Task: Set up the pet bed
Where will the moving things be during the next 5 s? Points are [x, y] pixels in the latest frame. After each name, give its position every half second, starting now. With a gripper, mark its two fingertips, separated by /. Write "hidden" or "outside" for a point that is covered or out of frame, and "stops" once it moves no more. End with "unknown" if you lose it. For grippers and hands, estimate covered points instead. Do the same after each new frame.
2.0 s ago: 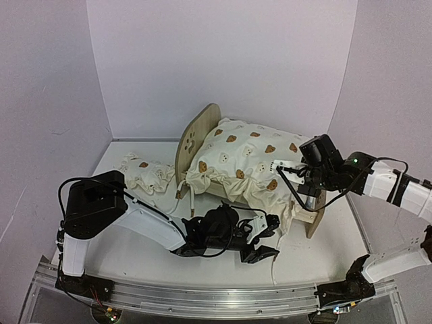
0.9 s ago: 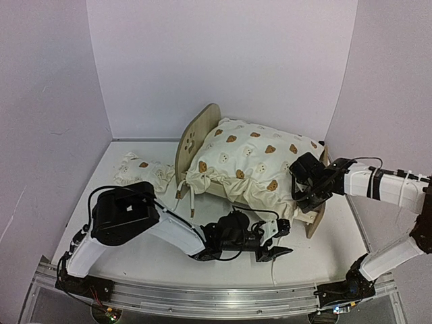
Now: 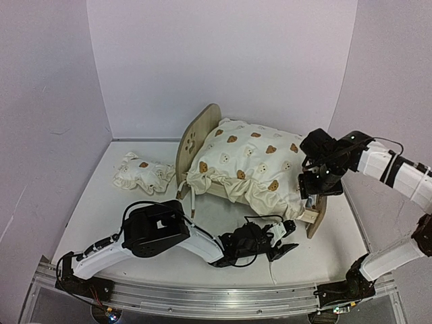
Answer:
robot's left gripper: [290, 232]/[296, 245] [290, 233]/[295, 246] [291, 232]/[297, 246] [295, 229]/[300, 240] [297, 231]/[302, 241] [300, 225]/[308, 238] [305, 224]/[312, 236] [305, 232]/[305, 232] [287, 242]/[288, 244] [303, 218]/[307, 226] [304, 218]/[308, 226]
robot's right gripper: [302, 194]/[326, 192] [322, 192]/[336, 194] [321, 204]/[326, 205] [321, 210]/[324, 211] [320, 205]/[324, 207] [321, 203]/[325, 205] stops

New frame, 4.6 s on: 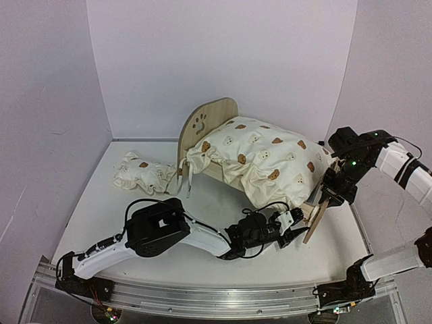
wooden pet bed frame: [253, 168] [253, 169] [251, 171] [244, 173] [238, 171] stops
large bear-print cushion with ties: [261, 160] [260, 161] [258, 164] [249, 166] [242, 165] stops
robot's left gripper: [302, 219]/[307, 229] [307, 220]/[308, 223] [280, 244]/[280, 244] [278, 257]/[278, 258] [271, 247]/[271, 248] [270, 246]/[270, 247] [280, 253]/[280, 253] [280, 254]/[280, 254] [278, 254]/[278, 254] [274, 255]/[274, 256] [263, 241]/[263, 241]
robot's right gripper: [320, 202]/[324, 205] [320, 201]/[324, 204] [319, 207]/[324, 210] [312, 206]/[316, 208] [302, 197]/[320, 198] [276, 210]/[295, 209] [283, 203]/[296, 203] [302, 203]/[303, 203] [265, 185]/[276, 190] [282, 199]/[301, 199] [285, 247]/[294, 246]

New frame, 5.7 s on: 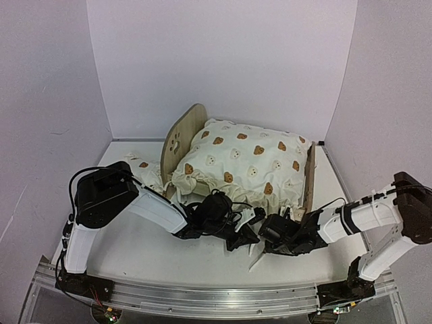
robot's left gripper: [258, 241]/[258, 241] [257, 240]/[257, 241] [269, 251]/[269, 251] [277, 245]/[279, 256] [298, 233]/[299, 237] [285, 226]/[289, 232] [286, 218]/[290, 226] [292, 209]/[296, 215] [296, 208]/[297, 209] [292, 214]/[292, 214] [287, 211]/[288, 211]
robot's right gripper: [268, 242]/[281, 244] [272, 245]/[277, 246] [303, 234]/[303, 234] [310, 226]/[310, 226] [309, 227]/[310, 227] [308, 226]/[308, 226] [308, 226]/[308, 226] [307, 226]/[308, 226] [307, 226]/[307, 226] [307, 217]/[308, 217] [298, 214]/[298, 214]

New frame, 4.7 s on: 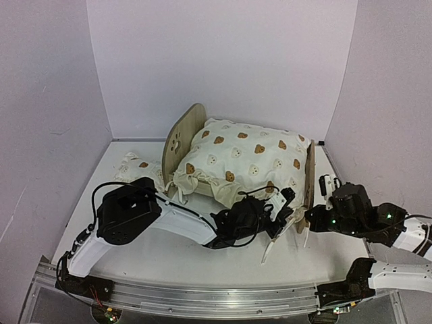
wooden pet bed frame: [238, 170] [238, 170] [238, 170] [236, 170] [231, 167] [228, 165] stops
large bear-print cushion with ties: [243, 164] [243, 164] [242, 164] [241, 163] [236, 160] [233, 159] stops
robot's left gripper: [291, 212]/[291, 212] [286, 211]/[286, 211] [287, 211]/[287, 212] [287, 212]/[287, 212] [283, 211]/[283, 211] [265, 213]/[268, 223] [268, 220]/[268, 223] [260, 207]/[261, 211] [263, 204]/[263, 210] [263, 195]/[264, 201] [266, 199]/[266, 208]
robot's right gripper: [306, 214]/[306, 214] [296, 211]/[297, 211] [290, 212]/[290, 212] [285, 208]/[285, 208] [278, 207]/[278, 207] [272, 205]/[272, 205] [270, 205]/[270, 204] stops

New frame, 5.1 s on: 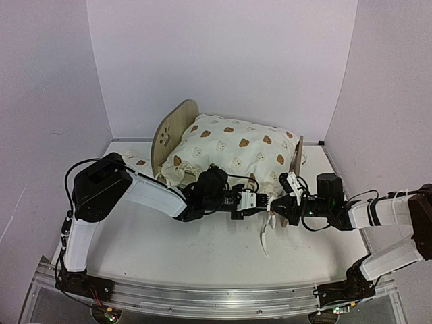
robot's left gripper: [266, 200]/[265, 210] [269, 204]/[268, 211] [268, 208]/[268, 209] [268, 208]/[268, 209] [267, 210]/[268, 211] [268, 211]/[269, 211] [266, 209]/[266, 210] [267, 204]/[267, 205] [267, 205]/[267, 206] [270, 212]/[270, 213] [268, 214]/[269, 214]
robot's right gripper: [268, 206]/[268, 206] [268, 206]/[268, 206] [268, 206]/[268, 205] [273, 198]/[287, 198] [273, 205]/[291, 210] [270, 205]/[280, 208] [270, 203]/[277, 206] stops

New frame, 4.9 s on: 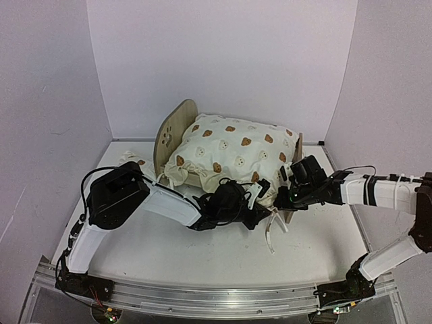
robot's left gripper: [268, 214]/[269, 214] [262, 215]/[262, 215] [262, 218]/[262, 218] [263, 221]/[264, 221] [272, 217]/[272, 217] [284, 202]/[284, 203] [298, 183]/[298, 183] [300, 165]/[300, 165] [291, 172]/[291, 173] [294, 177]/[295, 178] [294, 177]/[295, 179]
robot's right gripper: [276, 203]/[277, 203] [279, 205]/[280, 205] [274, 222]/[288, 222] [266, 235]/[278, 236] [278, 240]/[280, 240] [280, 240]/[280, 240] [276, 241]/[277, 241] [274, 238]/[275, 238] [273, 246]/[281, 247] [288, 204]/[298, 206] [290, 191]/[296, 193]

